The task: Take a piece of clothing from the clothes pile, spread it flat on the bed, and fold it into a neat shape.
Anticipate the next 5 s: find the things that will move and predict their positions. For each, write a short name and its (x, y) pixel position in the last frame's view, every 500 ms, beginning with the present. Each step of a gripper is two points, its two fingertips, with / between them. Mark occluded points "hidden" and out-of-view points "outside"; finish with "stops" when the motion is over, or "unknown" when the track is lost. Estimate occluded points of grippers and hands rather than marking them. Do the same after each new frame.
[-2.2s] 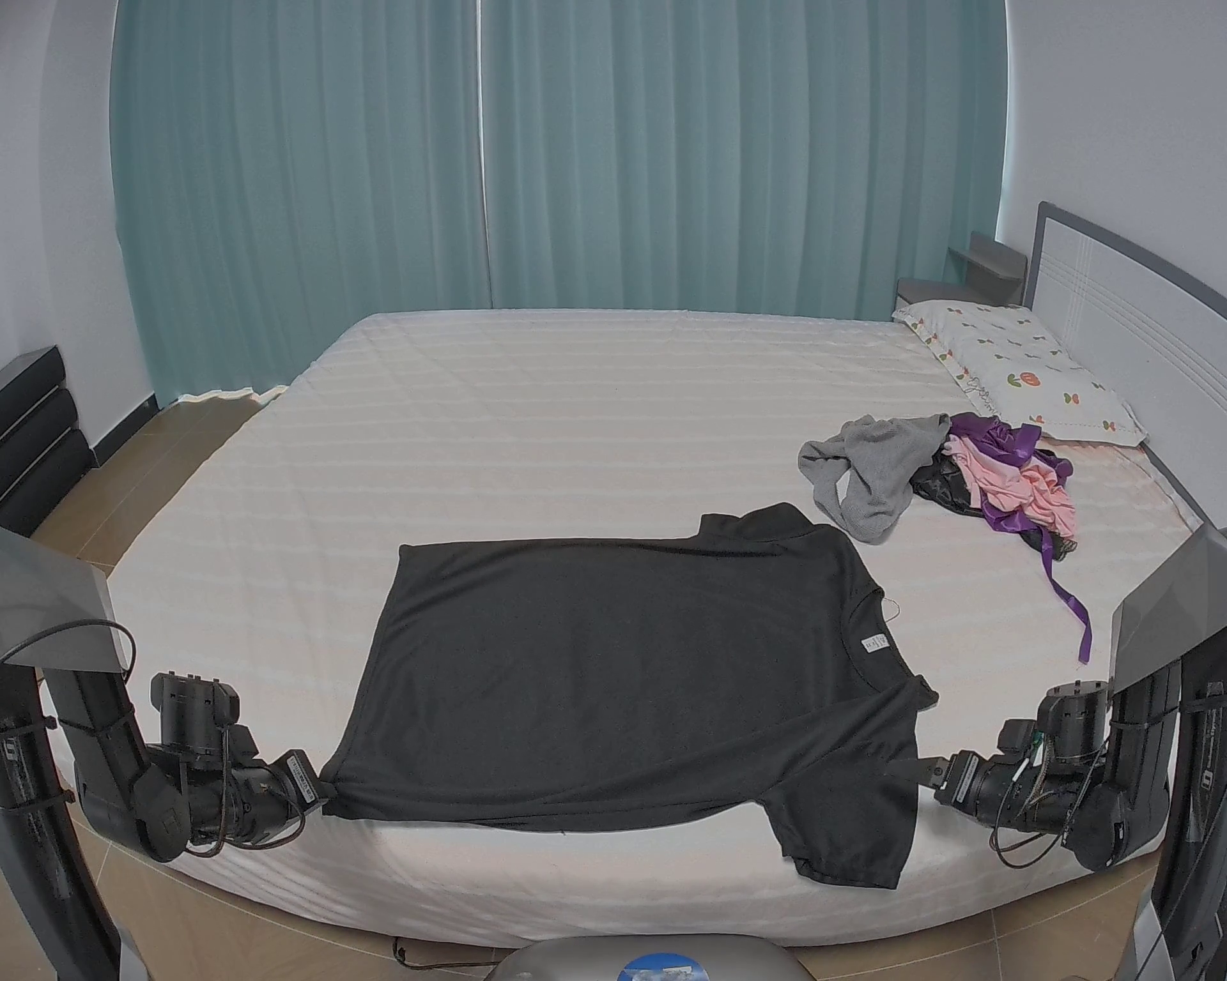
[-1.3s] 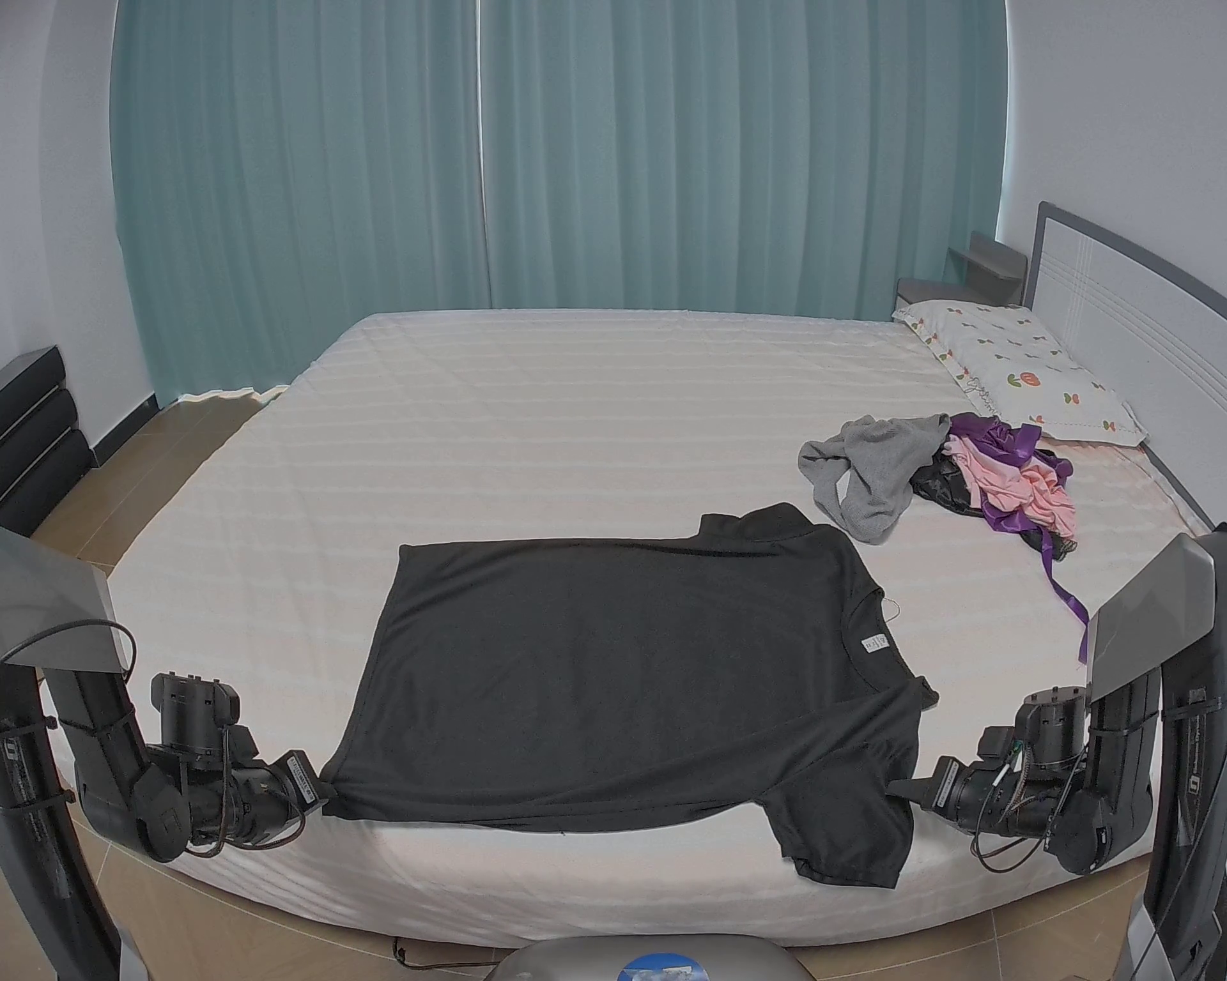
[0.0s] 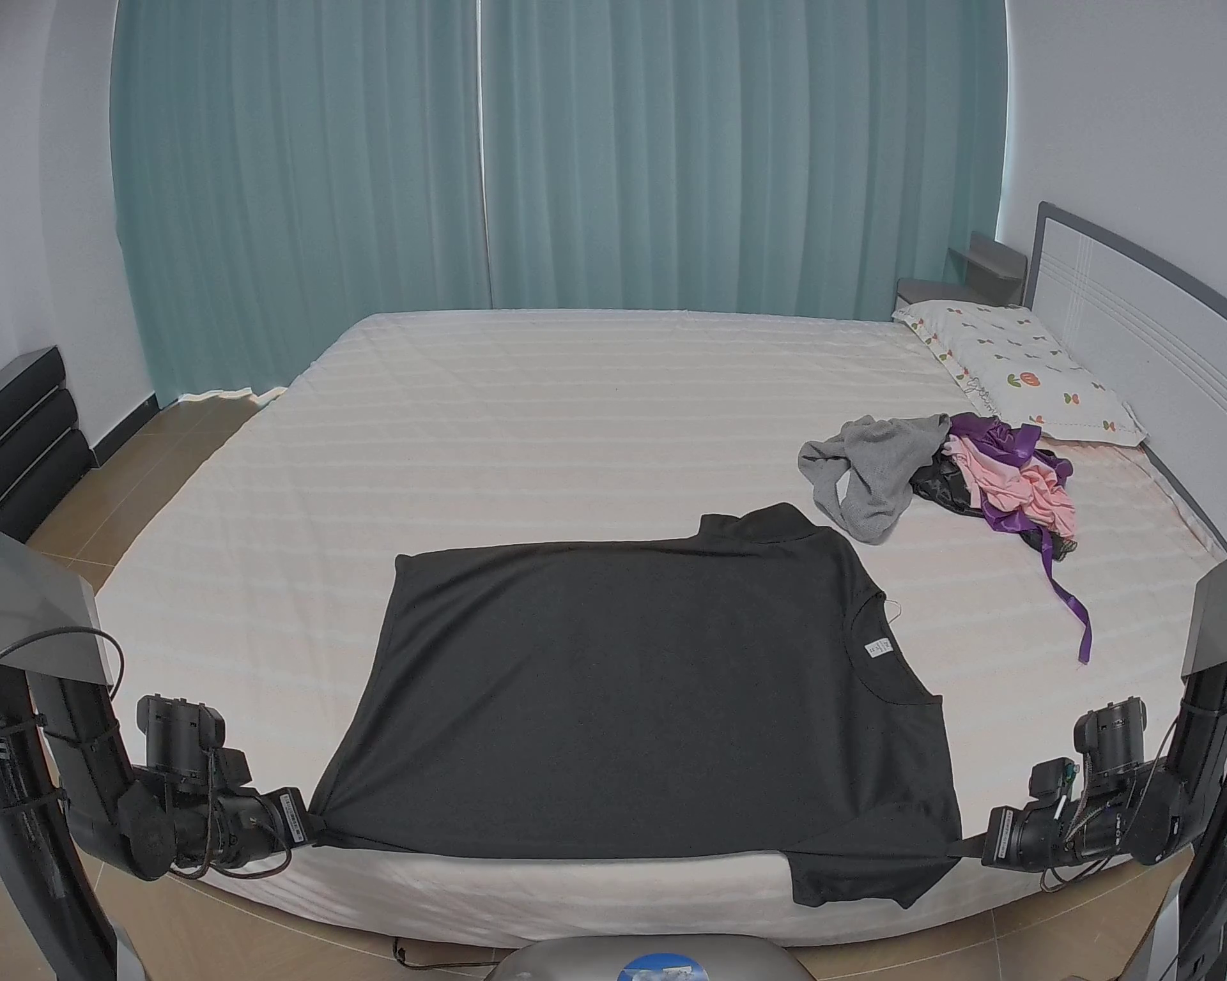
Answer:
black t-shirt: (652, 701) (652, 723) (649, 742) (648, 743) (648, 725) (648, 708) stops
robot's left gripper: (317, 826)/(320, 824) (313, 863)/(317, 862) (310, 888)/(314, 888) (304, 916)/(308, 917) (297, 864)/(301, 864) (315, 758)/(318, 756) (317, 736)/(320, 733) (304, 755)/(308, 753) (320, 748)/(323, 745) (339, 734)/(342, 731) (347, 739)/(350, 736)
robot's right gripper: (951, 847)/(954, 848) (962, 871)/(966, 871) (970, 886)/(974, 886) (983, 903)/(987, 902) (991, 852)/(995, 851) (984, 735)/(987, 736) (971, 722)/(974, 723) (974, 737)/(977, 737) (963, 704)/(966, 705) (939, 694)/(942, 695) (914, 700)/(932, 708)

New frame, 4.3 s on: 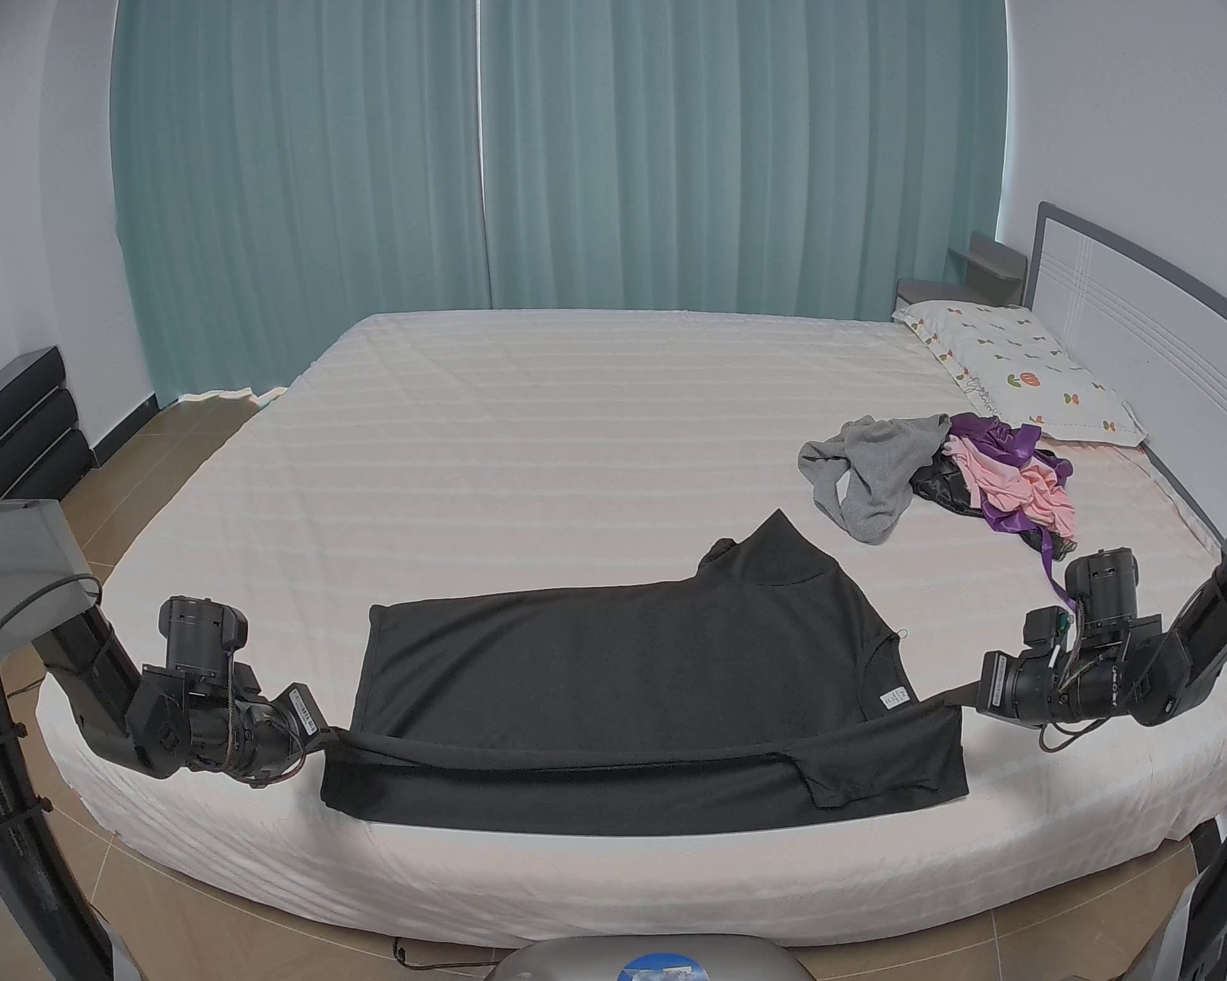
black t-shirt: (648, 703) (648, 703) (648, 703) (648, 705) (646, 716) (633, 731) (615, 734) stops
robot's left gripper: (331, 742)/(334, 740) (345, 736)/(348, 733) (328, 761)/(371, 723) (298, 754)/(349, 695) (297, 749)/(346, 688) (300, 760)/(351, 700) (329, 797)/(389, 741) (330, 787)/(393, 736) (309, 744)/(364, 686) (296, 753)/(345, 696) (295, 766)/(347, 718)
robot's right gripper: (949, 695)/(953, 696) (929, 697)/(932, 698) (892, 696)/(947, 723) (903, 696)/(950, 737) (904, 701)/(949, 743) (903, 702)/(949, 744) (902, 704)/(948, 746) (902, 705)/(948, 746) stops

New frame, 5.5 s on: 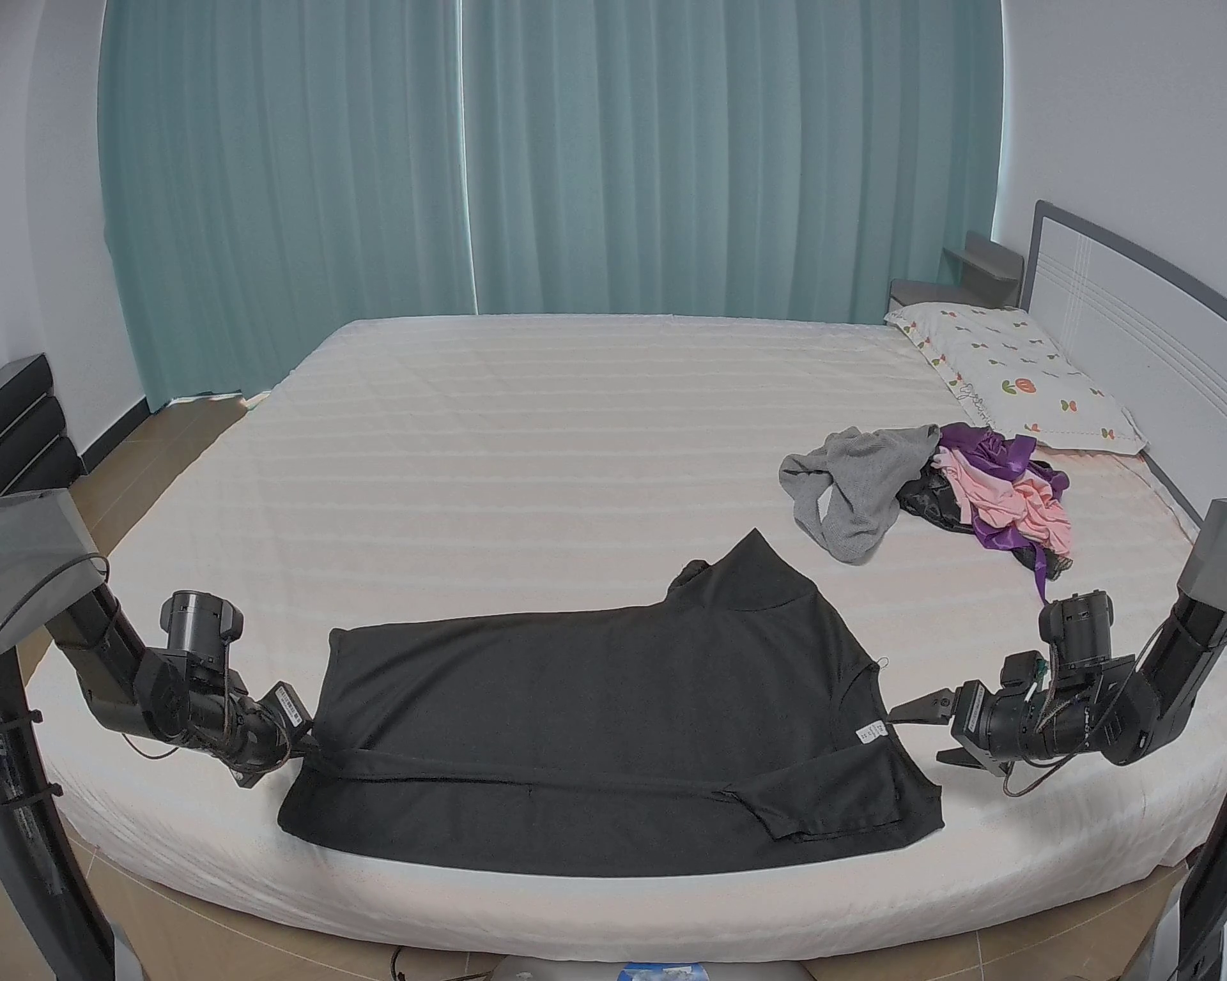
robot's left gripper: (314, 751)/(317, 748) (296, 733)/(299, 730) (297, 736)/(300, 732) (298, 736)/(301, 733) (296, 744)/(299, 741) (289, 752)/(292, 749) (275, 772)/(277, 768) (247, 784)/(250, 781) (246, 809)/(249, 806) (256, 792)/(259, 788) (279, 758)/(282, 755)
robot's right gripper: (892, 714)/(940, 753) (866, 710)/(917, 736) (841, 722)/(889, 742) (841, 733)/(882, 748) (872, 749)/(875, 750) (902, 747)/(905, 748) (934, 764)/(936, 765) (947, 787)/(949, 787) (949, 803)/(952, 804) (942, 765)/(944, 765) (907, 733)/(910, 733)

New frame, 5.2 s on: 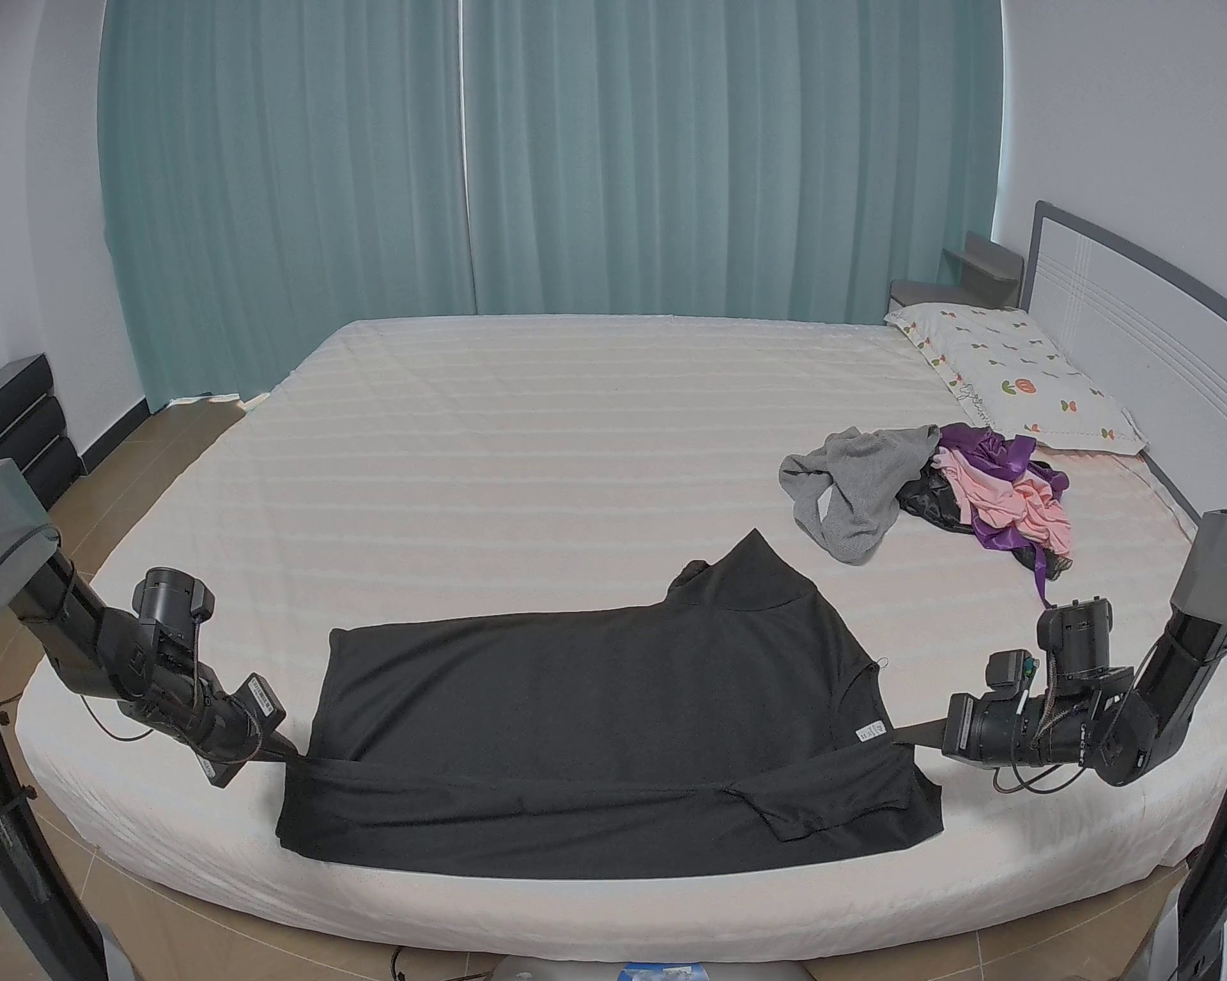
black t-shirt: (615, 738) (615, 738) (615, 738) (619, 746) (623, 754) stops
robot's left gripper: (292, 757)/(295, 754) (280, 780)/(326, 728) (272, 782)/(320, 718) (264, 781)/(311, 716) (263, 778)/(307, 710) (270, 748)/(316, 680) (304, 666)/(351, 610) (333, 645)/(383, 602) (337, 663)/(388, 623) (350, 646)/(361, 638) (345, 636)/(347, 634)
robot's right gripper: (897, 733)/(900, 734) (863, 725)/(906, 743) (865, 722)/(910, 755) (865, 726)/(910, 759) (864, 726)/(910, 759) (862, 724)/(908, 756) (860, 725)/(907, 756) (857, 718)/(905, 749) (854, 714)/(901, 745) (853, 702)/(900, 734) (828, 627)/(879, 662)

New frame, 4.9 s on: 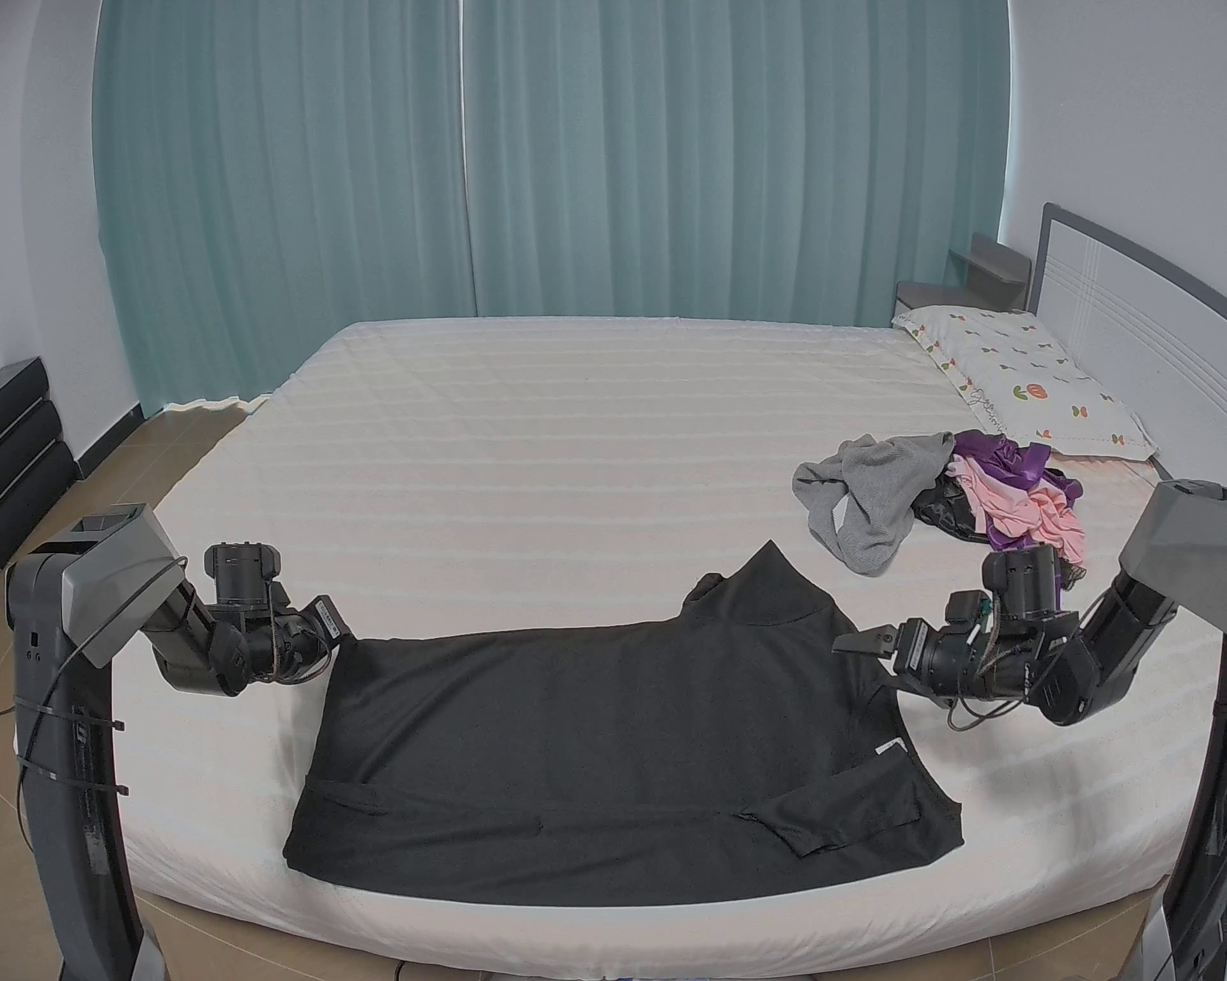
black t-shirt: (631, 759) (630, 758) (629, 757) (629, 757) (626, 752) (622, 745) (617, 737) (615, 735) (618, 742) (620, 755) (621, 772)
robot's left gripper: (346, 636)/(348, 634) (337, 634)/(340, 632) (336, 636)/(338, 634) (336, 636)/(338, 634) (328, 625)/(331, 622) (310, 603)/(312, 600) (301, 590)/(303, 587) (302, 591)/(305, 588) (304, 610)/(306, 607) (300, 635)/(303, 632) (299, 680)/(301, 677)
robot's right gripper: (837, 643)/(886, 678) (800, 581)/(854, 614) (780, 562)/(835, 589) (796, 586)/(807, 591) (828, 558)/(831, 560) (843, 547)/(846, 549) (845, 546)/(848, 549) (852, 538)/(855, 540) (862, 560)/(864, 562) (877, 589)/(880, 591) (892, 657)/(895, 659)

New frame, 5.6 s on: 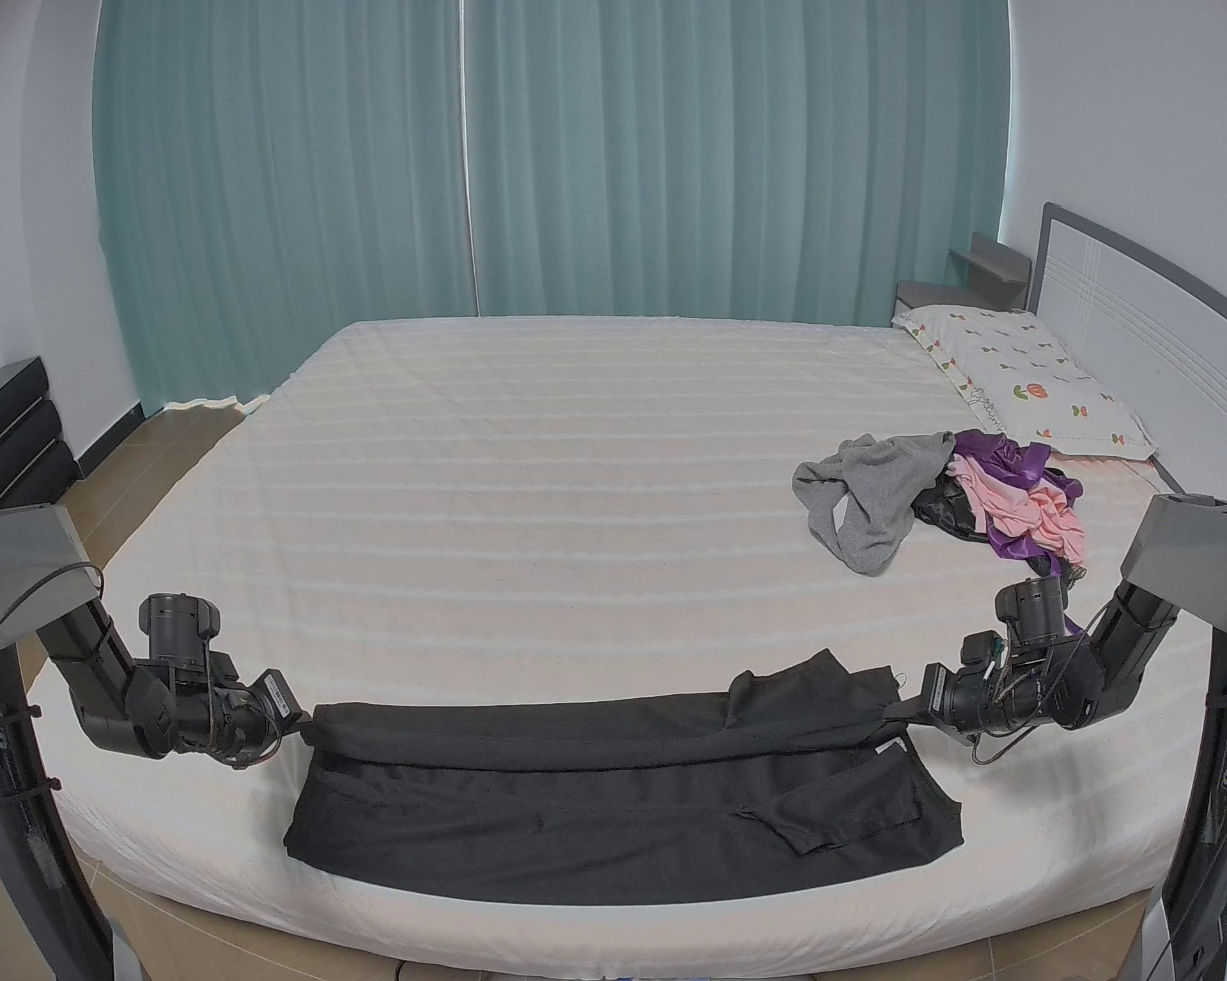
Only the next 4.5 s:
robot's left gripper: (307, 724)/(310, 721) (293, 753)/(334, 719) (282, 735)/(333, 688) (294, 718)/(345, 672) (329, 707)/(332, 704) (306, 703)/(309, 700) (306, 703)/(309, 700) (307, 702)/(310, 700) (286, 724)/(330, 670) (284, 729)/(328, 672)
robot's right gripper: (888, 710)/(891, 712) (871, 712)/(900, 729) (870, 666)/(920, 696) (865, 649)/(913, 686) (865, 659)/(913, 696) (861, 650)/(908, 690) (871, 671)/(877, 676) (882, 659)/(886, 663) (869, 636)/(913, 682) (884, 633)/(923, 686)

